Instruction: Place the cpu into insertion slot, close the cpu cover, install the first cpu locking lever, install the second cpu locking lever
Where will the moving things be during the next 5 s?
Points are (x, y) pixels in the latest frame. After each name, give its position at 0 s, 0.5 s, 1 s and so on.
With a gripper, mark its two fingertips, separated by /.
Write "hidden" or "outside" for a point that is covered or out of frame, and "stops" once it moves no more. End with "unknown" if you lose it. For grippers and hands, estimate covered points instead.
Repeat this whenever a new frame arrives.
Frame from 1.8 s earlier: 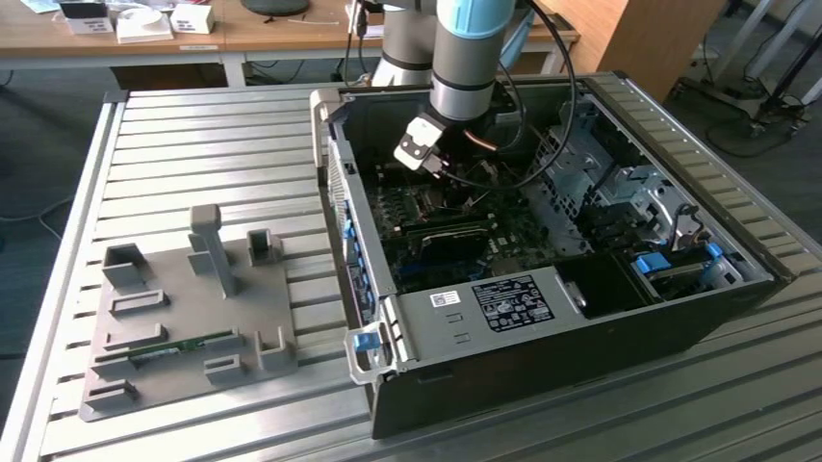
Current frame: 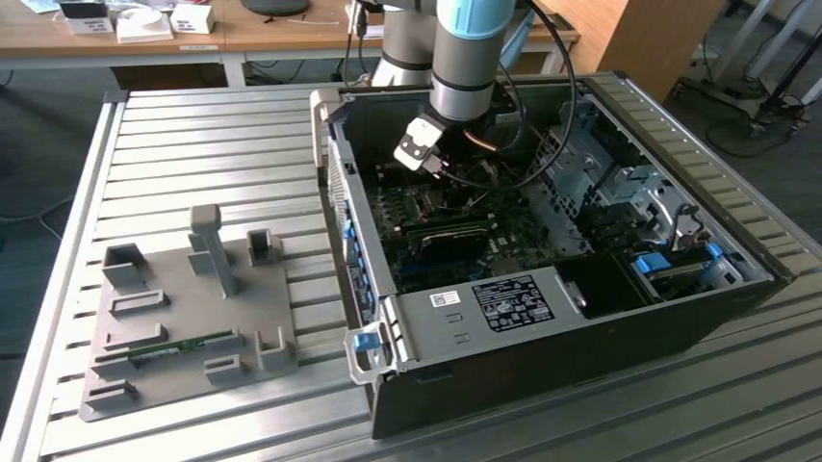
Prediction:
gripper: (449, 212)/(440, 188) (449, 211)/(440, 188) (450, 208)/(440, 185) (451, 205)/(441, 181) (451, 204)/(441, 180) (451, 204)/(441, 180) (450, 201)/(443, 185) (448, 198)/(444, 189) stops

